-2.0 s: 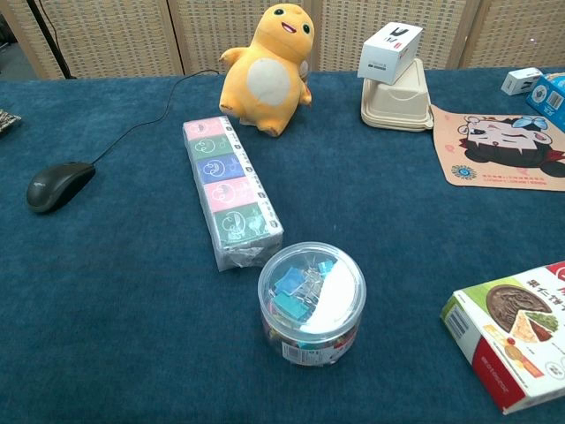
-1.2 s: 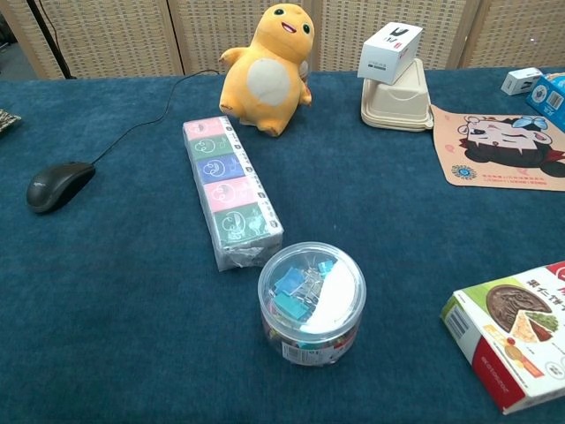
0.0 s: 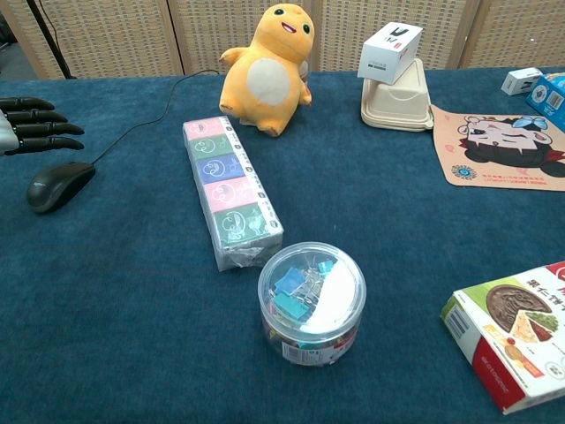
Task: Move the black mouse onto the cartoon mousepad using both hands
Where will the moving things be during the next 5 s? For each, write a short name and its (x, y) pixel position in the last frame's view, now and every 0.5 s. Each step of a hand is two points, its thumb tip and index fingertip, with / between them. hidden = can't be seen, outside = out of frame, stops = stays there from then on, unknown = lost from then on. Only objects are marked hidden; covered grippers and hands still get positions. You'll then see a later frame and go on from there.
black wired mouse: (60, 186) (60, 186) (60, 186) (64, 184) (69, 167) (93, 133) (142, 98) (232, 88) (319, 122) (361, 163) (362, 187)
yellow plush toy: (267, 73) (267, 73) (267, 73) (267, 73) (267, 73) (267, 73) (267, 73) (269, 74) (295, 80) (329, 91) (329, 91)
white product box: (390, 53) (390, 53) (390, 53) (390, 53) (390, 53) (390, 53) (390, 53) (390, 53) (395, 53) (412, 54) (412, 54)
left robot hand: (0, 187)/(83, 147) (10, 192)/(100, 150) (26, 200)/(115, 162) (37, 198)/(99, 169) (45, 185)/(94, 161) (68, 150)/(114, 127) (111, 108)/(157, 87) (203, 101)/(255, 87) (299, 138)/(355, 126) (339, 171)/(408, 163) (333, 170)/(446, 138)

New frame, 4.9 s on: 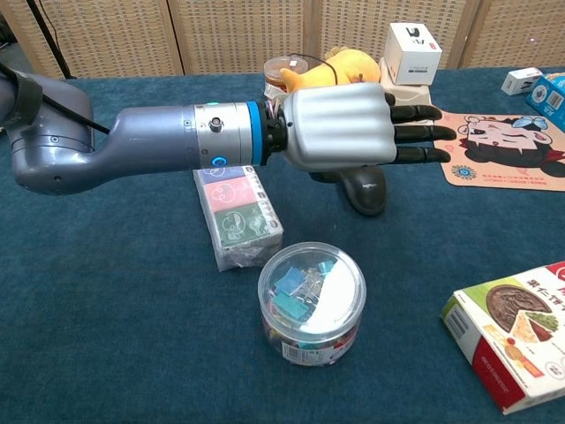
black wired mouse: (362, 187) (362, 187) (362, 187) (362, 187) (362, 187) (362, 187) (362, 187) (367, 185) (378, 181) (385, 178) (384, 178)
left robot hand: (338, 178)/(450, 158) (311, 135)/(429, 57) (127, 92)/(191, 7) outside outside outside outside outside outside outside outside
right robot hand: outside outside outside outside (441, 150)/(419, 53) (373, 167)/(355, 72) (338, 186)/(323, 93) (335, 195)/(326, 107) (360, 195)/(359, 113) (371, 198)/(375, 127) (369, 197)/(374, 148)

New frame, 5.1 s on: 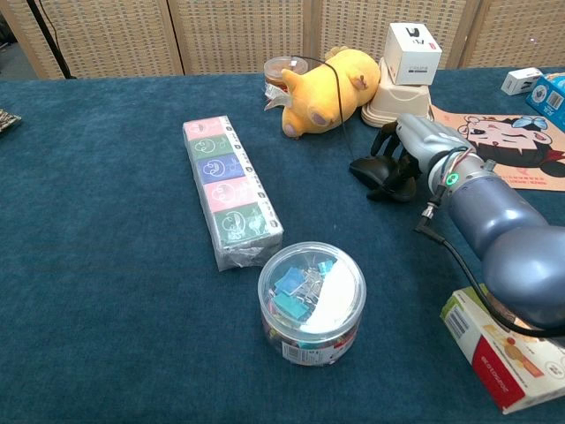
black wired mouse: (383, 178) (360, 159) (321, 57) hidden hidden (543, 75) (519, 117) (516, 134) (512, 140) (508, 143) (508, 143)
right robot hand: (368, 196)/(373, 154) (346, 178)/(350, 132) (305, 80)/(310, 26) outside outside (523, 94)/(541, 52) (497, 132)/(511, 94) (494, 148)/(508, 112) (490, 151)/(506, 117) (486, 153)/(503, 117) (472, 155)/(505, 91)

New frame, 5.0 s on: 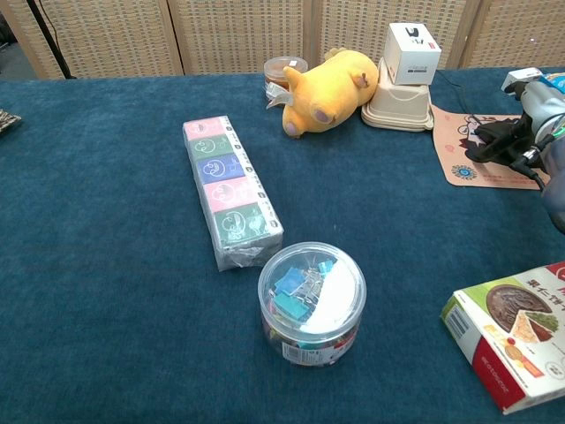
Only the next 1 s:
right robot hand: (472, 155)/(505, 91) (444, 127)/(474, 53) outside

